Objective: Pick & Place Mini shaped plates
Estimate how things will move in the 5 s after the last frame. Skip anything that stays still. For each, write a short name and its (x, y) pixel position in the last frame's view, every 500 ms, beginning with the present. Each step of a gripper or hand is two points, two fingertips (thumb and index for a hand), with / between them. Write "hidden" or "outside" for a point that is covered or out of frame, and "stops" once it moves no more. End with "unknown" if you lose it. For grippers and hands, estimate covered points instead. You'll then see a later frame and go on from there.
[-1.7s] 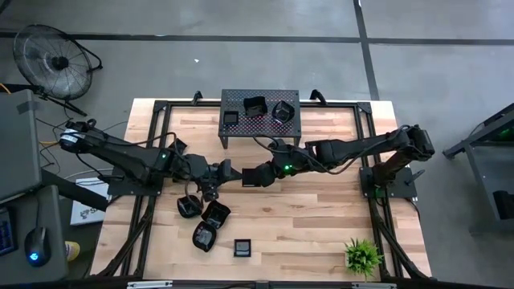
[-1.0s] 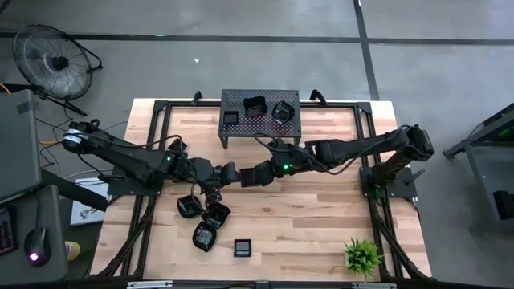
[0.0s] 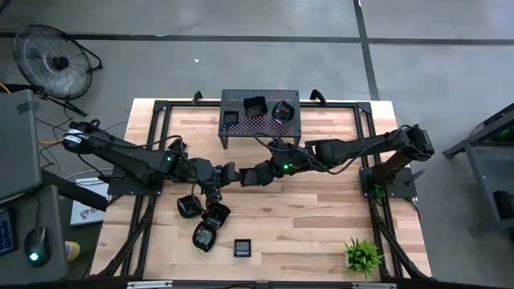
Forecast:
black square mini plate: (248, 177) (248, 175) (243, 163) (239, 148) (234, 127) (232, 111) (231, 112) hidden hidden hidden hidden
robot's left gripper: (245, 178)/(244, 178) (244, 177)/(244, 177) (241, 172)/(240, 172) (234, 154)/(234, 154) (230, 130)/(230, 130) (231, 116)/(231, 117) (231, 111)/(231, 112) (231, 118)/(232, 119) stops
robot's right gripper: (256, 173)/(256, 172) (254, 174)/(257, 173) (259, 168)/(264, 165) (281, 154)/(285, 150) (291, 159)/(295, 154) (301, 151)/(306, 145) stops

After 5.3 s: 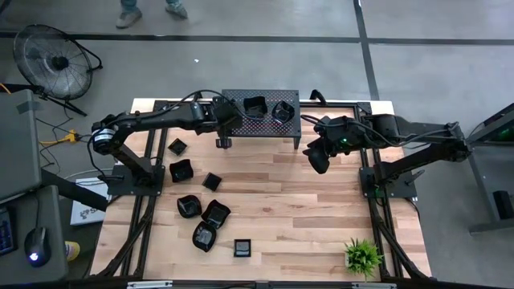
robot's left gripper: (231, 118)/(231, 122) (233, 112)/(233, 117) (234, 121)/(234, 126) (226, 131)/(227, 137) (201, 138)/(202, 142) (186, 146)/(189, 148) stops
robot's right gripper: (303, 153)/(307, 147) (303, 153)/(307, 147) (303, 153)/(307, 147) (303, 158)/(307, 152) stops

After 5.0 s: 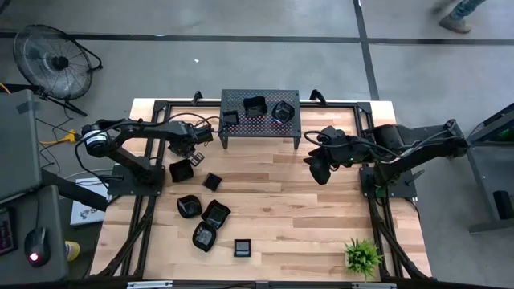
black square mini plate: (177, 147) (177, 147) (179, 146) (184, 142) (190, 139) (200, 134) (212, 124) (213, 103) (217, 89) (222, 100) (227, 111)
robot's left gripper: (183, 148)/(186, 150) (184, 148)/(185, 149) (185, 149)/(185, 149) (184, 147)/(184, 147) (189, 147)/(189, 147) (204, 144)/(204, 144) (215, 129)/(215, 129) (212, 106)/(212, 106) (216, 97)/(216, 97) (220, 116)/(220, 116) (223, 118)/(223, 118)

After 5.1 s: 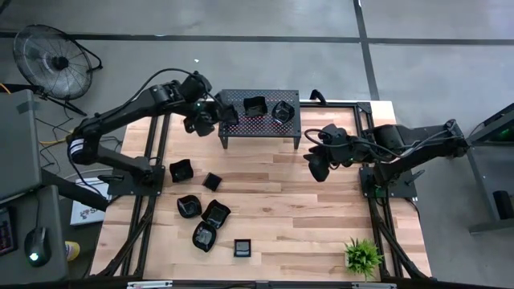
human hand: outside outside (144, 287)/(153, 276) (145, 285)/(154, 271) (148, 285)/(158, 268) (149, 285)/(160, 266) (149, 285)/(160, 266) outside outside outside outside
robot's left gripper: (223, 118)/(223, 118) (224, 119)/(224, 119) (224, 118)/(224, 118) (224, 116)/(224, 116) (224, 119)/(224, 119) (226, 119)/(226, 119) (225, 120)/(225, 120) (225, 119)/(223, 120) (226, 118)/(223, 120) (223, 113)/(218, 117) (208, 125)/(205, 130)

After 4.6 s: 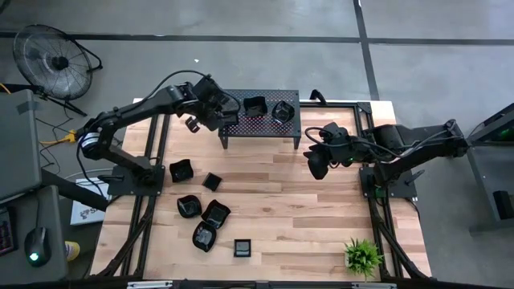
robot's left gripper: (221, 112)/(216, 116) (205, 129)/(202, 135) (200, 146)/(198, 152) (188, 163)/(187, 170) (182, 171)/(183, 177) (186, 180)/(186, 186) (184, 175)/(185, 181) (183, 176)/(184, 182) (183, 177)/(184, 181) stops

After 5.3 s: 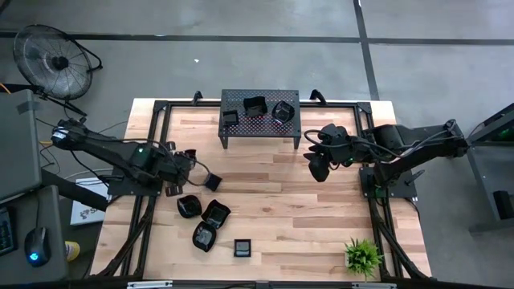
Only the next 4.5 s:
black wavy-edged mini plate: (186, 160) (189, 141) (209, 124) (233, 114) (251, 106) (257, 97) (257, 97) (257, 101) (256, 104) (256, 105)
robot's left gripper: (184, 169)/(184, 169) (188, 153)/(188, 153) (204, 136)/(204, 136) (231, 122)/(231, 122) (247, 118)/(247, 118) (251, 106)/(251, 106) (255, 105)/(255, 105) (252, 106)/(252, 106) (254, 110)/(254, 110) (255, 111)/(255, 112)

